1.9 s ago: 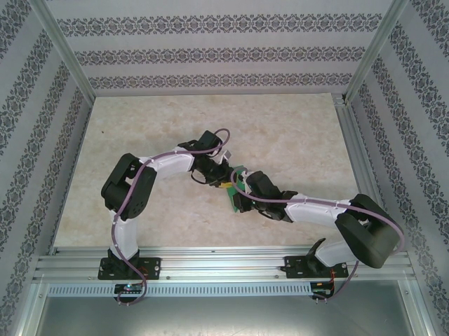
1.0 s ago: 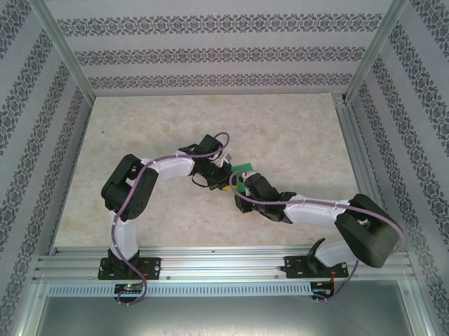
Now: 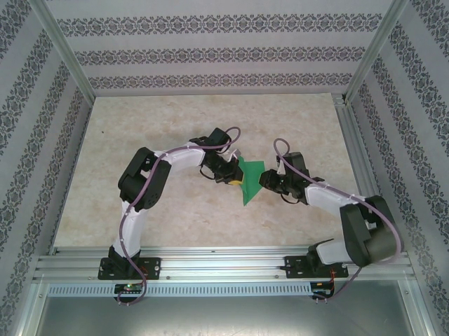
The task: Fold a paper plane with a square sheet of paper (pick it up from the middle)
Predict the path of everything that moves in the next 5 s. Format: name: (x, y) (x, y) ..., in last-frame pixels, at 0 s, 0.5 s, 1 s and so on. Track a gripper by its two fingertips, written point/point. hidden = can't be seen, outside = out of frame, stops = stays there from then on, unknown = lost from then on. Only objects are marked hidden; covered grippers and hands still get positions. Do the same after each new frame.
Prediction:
green folded paper: (250, 177) (245, 181) (241, 183) stops
robot's right gripper: (260, 180)/(264, 182) (252, 182)/(256, 183) (247, 183)/(251, 184) (246, 183)/(251, 184) (246, 183)/(250, 184) (244, 184)/(248, 185) (244, 183)/(248, 184) (242, 184)/(245, 185) (242, 187)/(243, 188) stops

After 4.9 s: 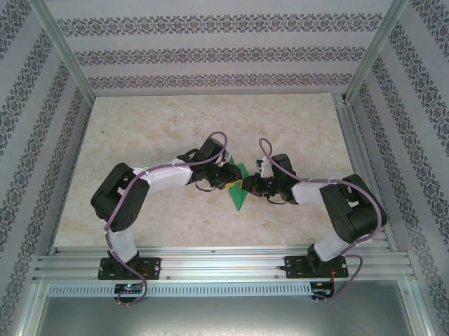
robot's left gripper: (234, 184)/(241, 180) (234, 184)/(236, 183) (233, 181)/(233, 181) (235, 180)/(236, 180) (235, 181)/(236, 181) (235, 181)/(236, 181) (235, 183)/(236, 182) (234, 183)/(234, 182) (231, 181)/(232, 181) stops
robot's right gripper: (239, 187)/(240, 187) (238, 187)/(240, 188) (243, 188)/(245, 189) (244, 193)/(250, 193) (239, 198)/(245, 197) (235, 198)/(239, 197) (237, 200)/(237, 200) (235, 202)/(238, 201) (235, 202)/(239, 200) (236, 202)/(239, 201) (239, 198)/(241, 197)

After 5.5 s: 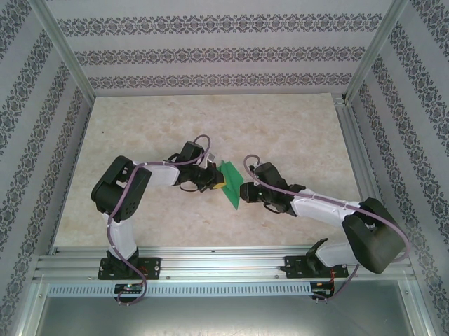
robot's right gripper: (240, 191)/(245, 191) (233, 194)/(234, 195) (230, 192)/(232, 192) (230, 195)/(232, 196) (231, 195)/(233, 196) (232, 195)/(234, 195) (233, 194)/(234, 195) (233, 194)/(235, 195) (233, 194)/(234, 195) (236, 187)/(239, 188) (236, 177)/(238, 178)

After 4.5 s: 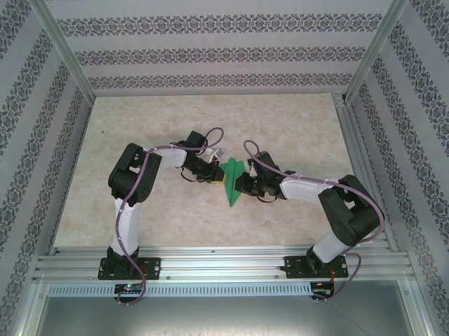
robot's right gripper: (236, 188)/(238, 188) (236, 177)/(238, 178) (238, 179)/(240, 180) (238, 179)/(240, 180) (238, 179)/(240, 180) (226, 193)/(227, 194) (229, 198)/(231, 198) (232, 187)/(234, 187) (238, 191)/(238, 191) (237, 191)/(237, 191) (232, 187)/(232, 188)

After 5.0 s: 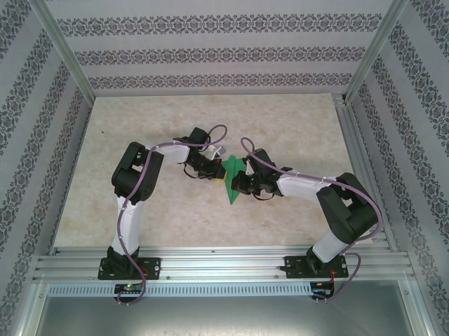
robot's right gripper: (231, 188)/(232, 188) (227, 195)/(228, 195) (227, 196)/(227, 196) (226, 194)/(227, 194) (226, 200)/(226, 201) (226, 199)/(227, 200) (230, 187)/(231, 187) (230, 183)/(230, 183) (230, 183)/(230, 183) (230, 176)/(231, 176) (230, 169)/(230, 169)

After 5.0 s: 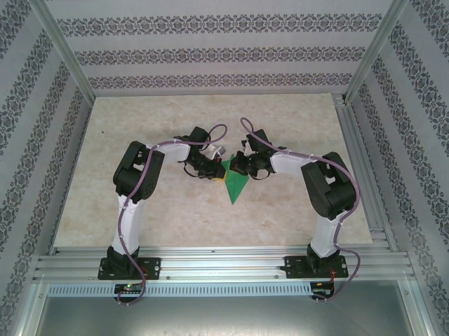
robot's left gripper: (225, 179)/(225, 179) (225, 179)/(225, 179) (225, 179)/(225, 179) (225, 179)/(225, 179) (225, 179)/(225, 179) (225, 179)/(225, 179) (225, 179)/(225, 179) (225, 179)/(225, 179) (225, 179)/(225, 179) (217, 169)/(218, 168) (226, 167)/(226, 166)
robot's right gripper: (230, 170)/(230, 170) (231, 170)/(232, 170) (232, 165)/(233, 166) (232, 163)/(232, 163) (231, 156)/(232, 157) (229, 155)/(230, 156) (235, 147)/(236, 148) (229, 173)/(230, 174) (230, 180)/(231, 180) stops

